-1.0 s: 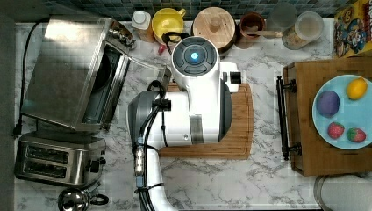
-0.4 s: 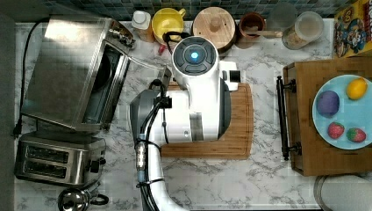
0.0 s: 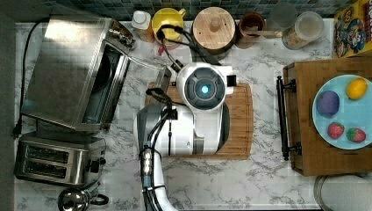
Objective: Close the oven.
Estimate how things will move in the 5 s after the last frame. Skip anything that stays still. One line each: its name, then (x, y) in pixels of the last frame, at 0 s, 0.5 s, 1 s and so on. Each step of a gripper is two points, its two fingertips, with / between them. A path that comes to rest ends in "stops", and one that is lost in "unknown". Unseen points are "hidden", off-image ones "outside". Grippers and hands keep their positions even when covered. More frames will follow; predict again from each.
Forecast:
glass toaster oven door: (139, 100) (139, 100) (139, 100) (139, 100) (139, 100) (139, 100) (139, 100) (139, 100) (139, 100) (137, 97) (132, 94)
gripper: (194, 80)/(190, 76) (186, 106)/(181, 103) (183, 118)/(179, 116) (177, 114)/(173, 113) (178, 114)/(174, 113) (173, 111)/(169, 110) (167, 105)/(163, 104) (165, 105)/(161, 103) (165, 104)/(162, 103) (159, 101)/(155, 100) (150, 97)/(146, 96)

